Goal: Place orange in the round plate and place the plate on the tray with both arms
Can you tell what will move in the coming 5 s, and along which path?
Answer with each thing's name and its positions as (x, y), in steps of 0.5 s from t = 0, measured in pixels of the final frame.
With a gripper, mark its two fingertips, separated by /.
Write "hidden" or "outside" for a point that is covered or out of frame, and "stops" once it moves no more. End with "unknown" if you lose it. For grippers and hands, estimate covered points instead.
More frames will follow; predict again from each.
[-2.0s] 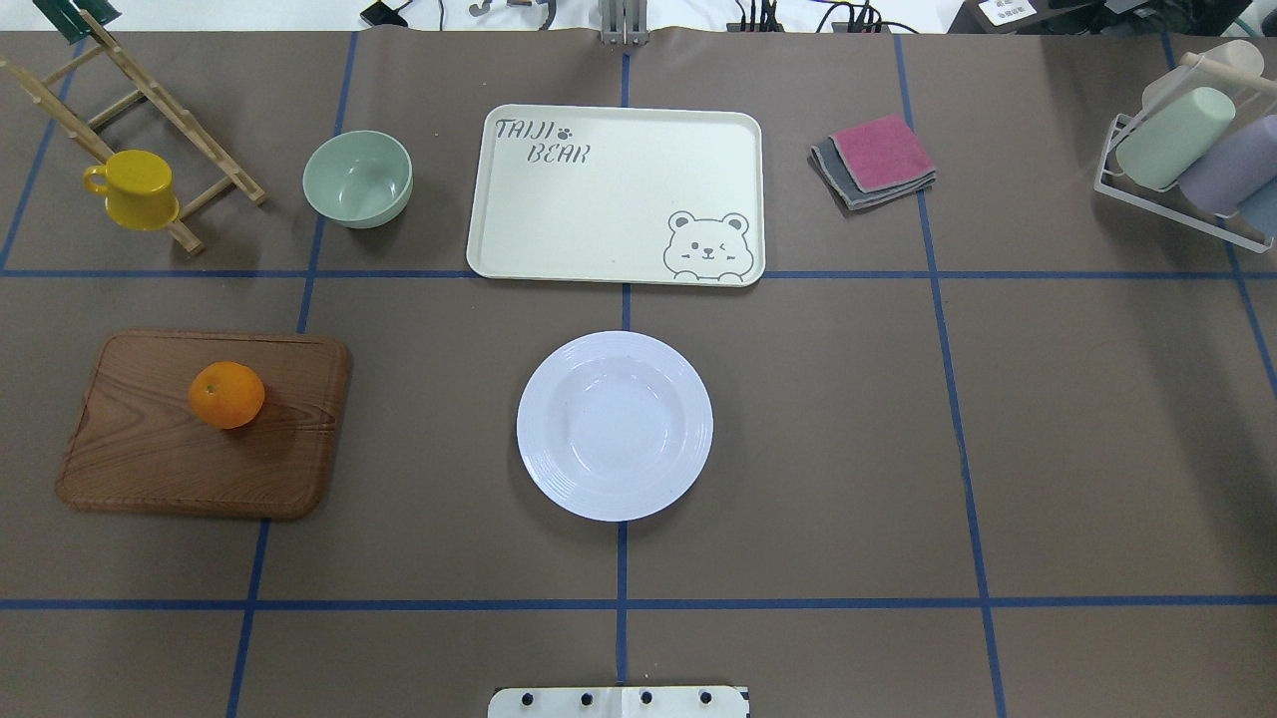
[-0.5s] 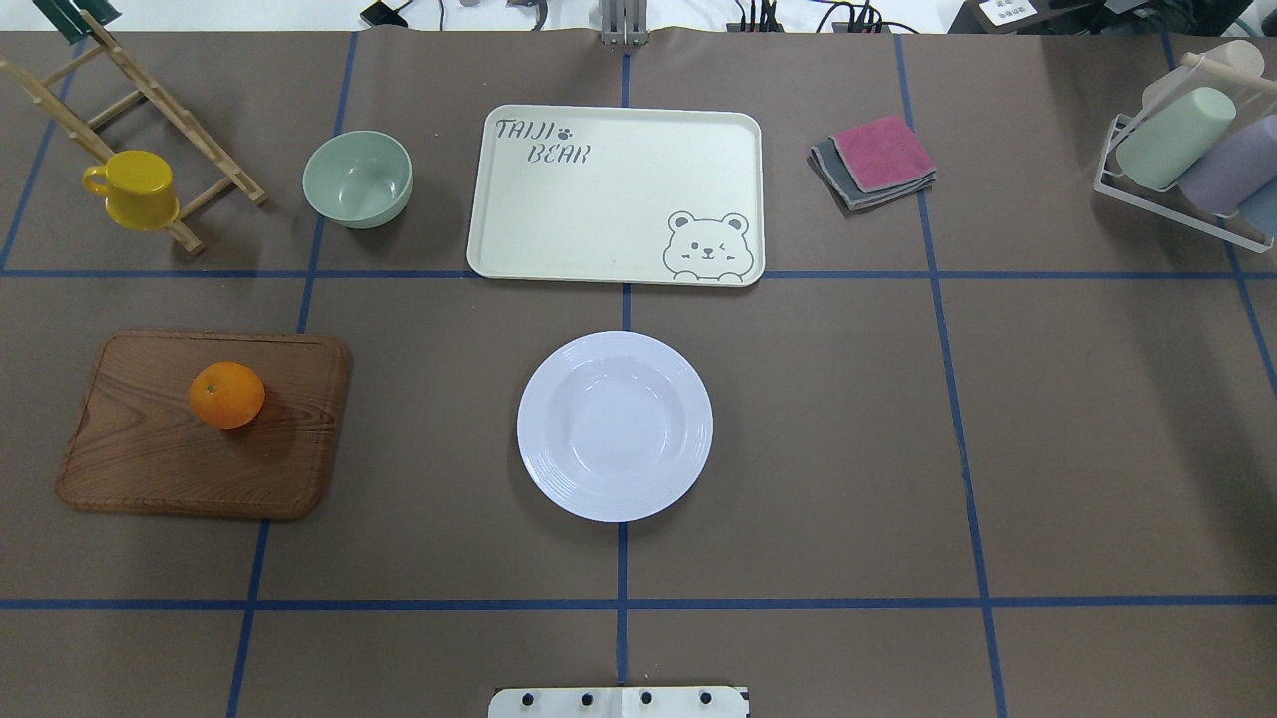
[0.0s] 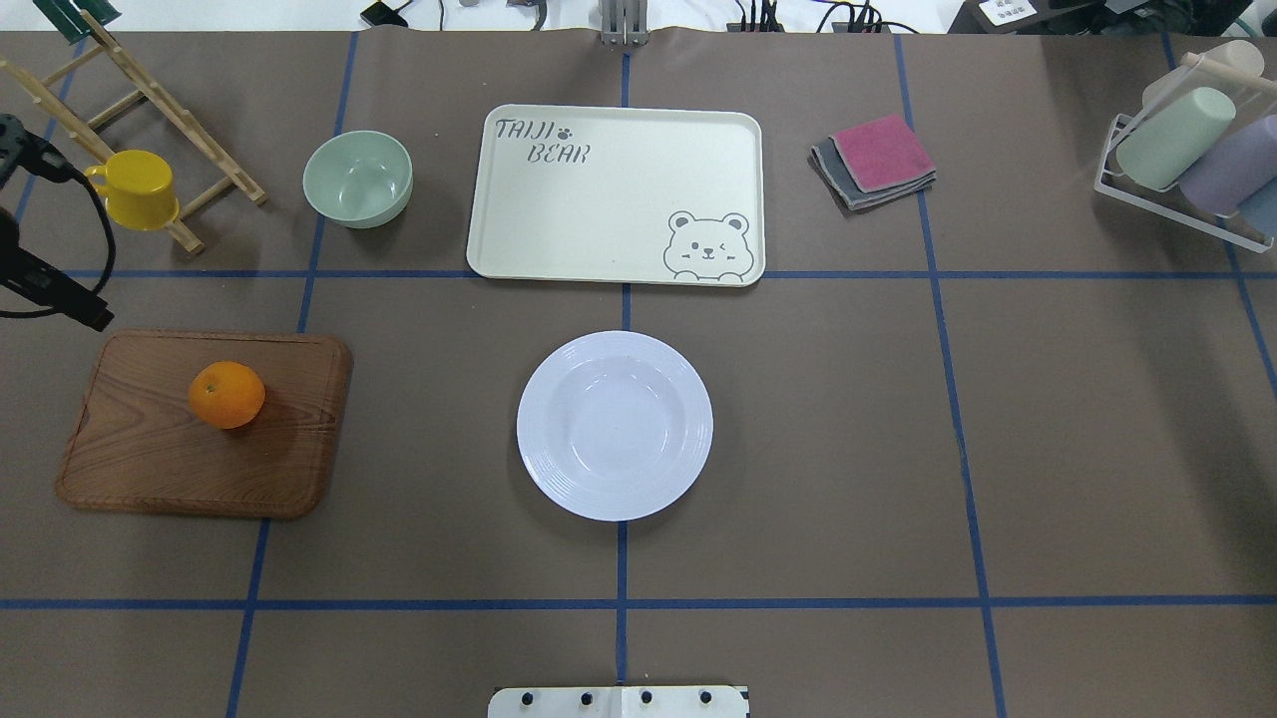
orange: (227, 395) (227, 395) (227, 395) (227, 395) (227, 395) (227, 395) (229, 395) (308, 398) (387, 401) (498, 410) (580, 414)
robot's left gripper: (56, 292)/(123, 330) (151, 342)/(208, 383) (169, 352)/(226, 395) (184, 356)/(240, 397) (196, 362)/(251, 402) (191, 364)/(246, 403) (196, 369)/(250, 408) (206, 379)/(256, 416) (303, 375)/(352, 397) (488, 402)/(549, 409) (570, 405)/(629, 413)

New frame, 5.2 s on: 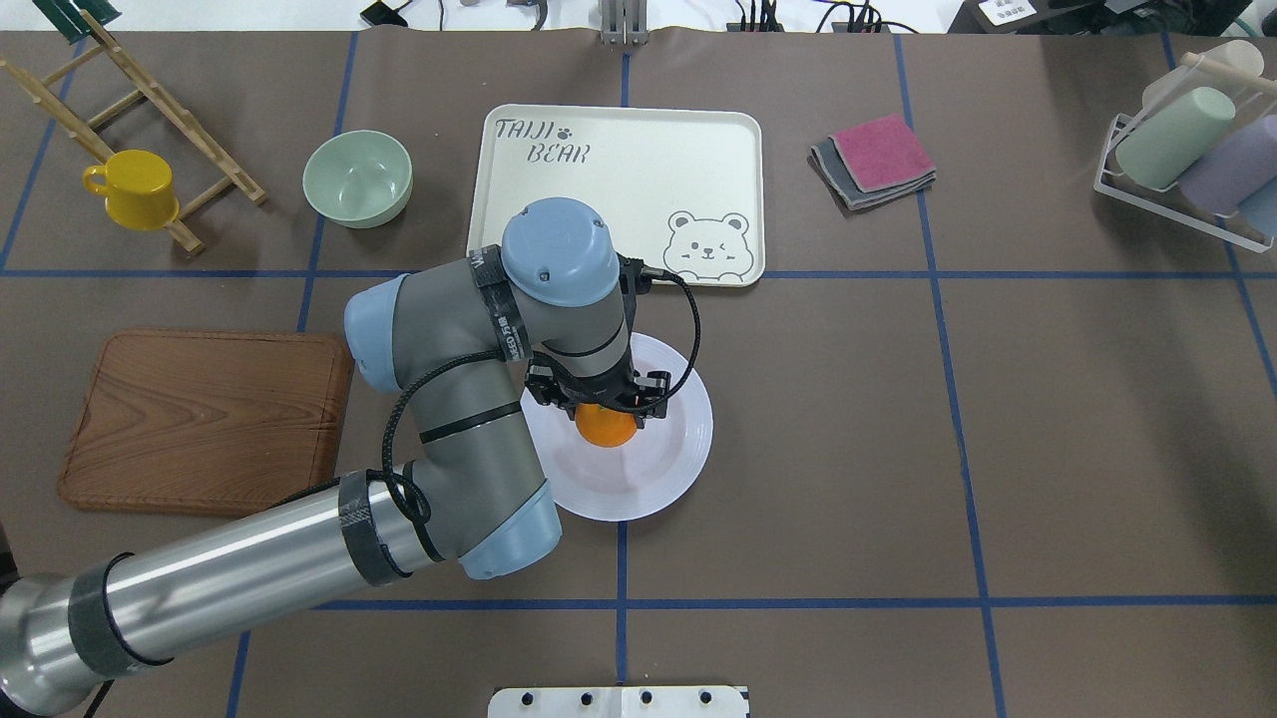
robot's left gripper: (578, 413)/(636, 421) (585, 418)/(642, 428) (561, 387)/(634, 399) (424, 344)/(498, 359) (285, 293)/(356, 318) (262, 285)/(333, 312) stops
robot's right gripper: outside (1270, 319)/outside (1228, 325)/(1270, 288) (1079, 334)/(1130, 317) (875, 348)/(925, 369) (766, 364)/(797, 410) (718, 410)/(744, 457) (720, 429)/(742, 471) (692, 431)/(715, 469) (679, 432)/(695, 457) (674, 433)/(686, 454)

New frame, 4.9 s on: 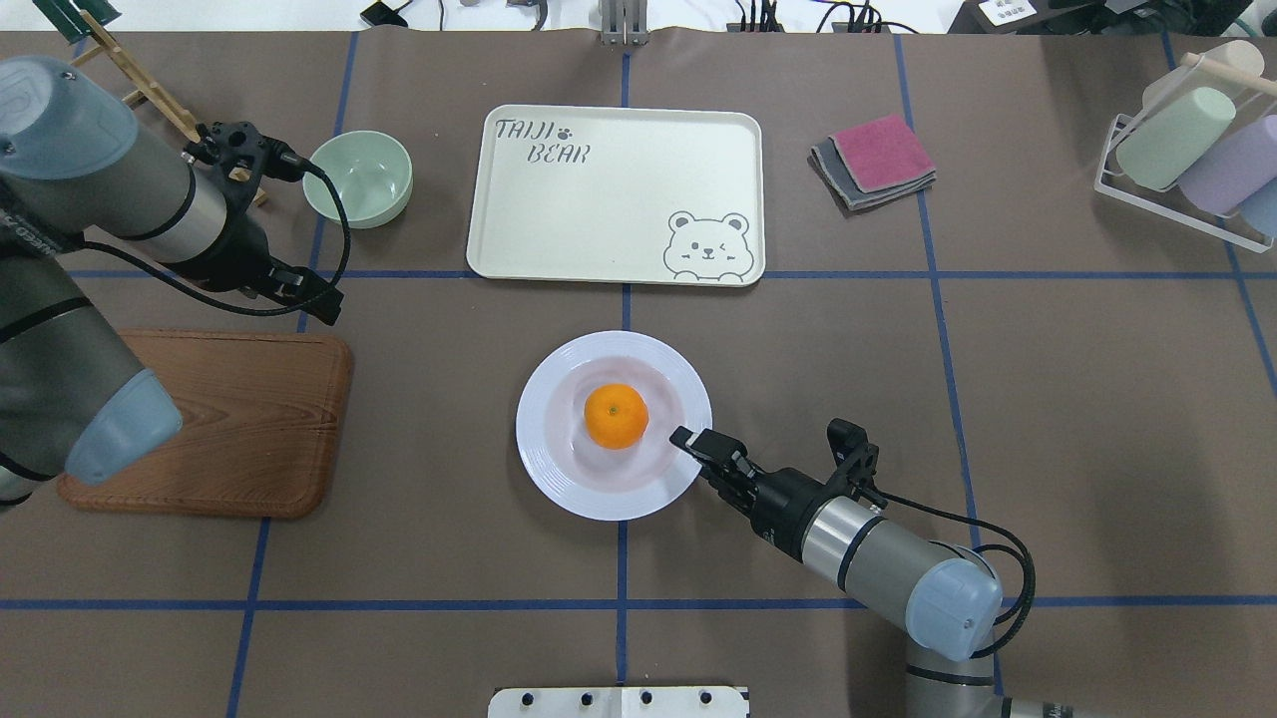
orange: (615, 415) (601, 392) (587, 369) (575, 274) (565, 166) (571, 141) (615, 158) (625, 176) (628, 177) (626, 172) (623, 167)
round white plate: (615, 425) (604, 408) (593, 392) (579, 302) (571, 187) (577, 161) (615, 176) (621, 194) (624, 197) (622, 192) (619, 187)
robot's right gripper: (674, 432)/(688, 455) (673, 435)/(682, 449) (663, 419)/(664, 421) (651, 332)/(651, 334) (632, 207)/(632, 210) (636, 181)/(637, 184) (661, 204)/(662, 206) (662, 232)/(662, 235) (660, 226)/(663, 243) (658, 209)/(663, 239) (655, 199)/(661, 235)

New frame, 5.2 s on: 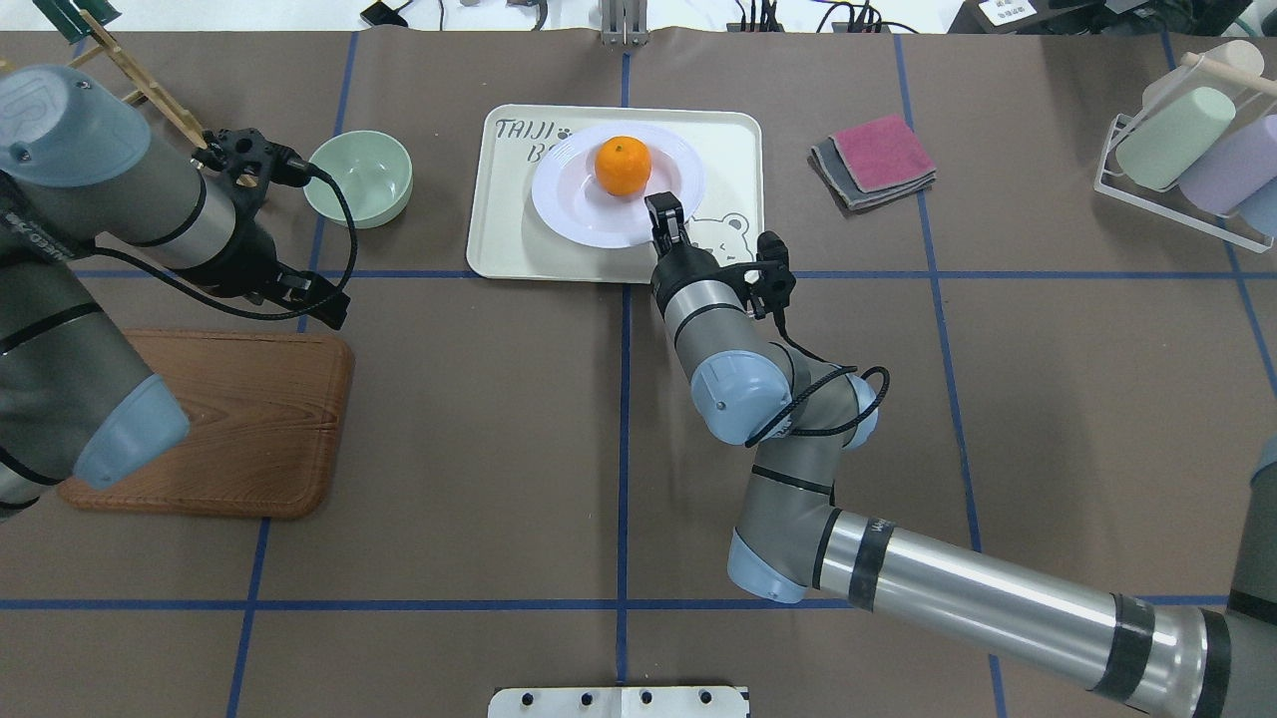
robot's left gripper: (265, 296)/(337, 319) (264, 296)/(336, 320) (212, 288)/(279, 321) (94, 257)/(158, 301) outside/(25, 278) outside outside outside outside outside outside
robot's right gripper: (663, 209)/(669, 251) (703, 268)/(720, 329) (765, 305)/(806, 347) (896, 309)/(956, 324) (1057, 324)/(1124, 306) outside outside outside outside outside outside

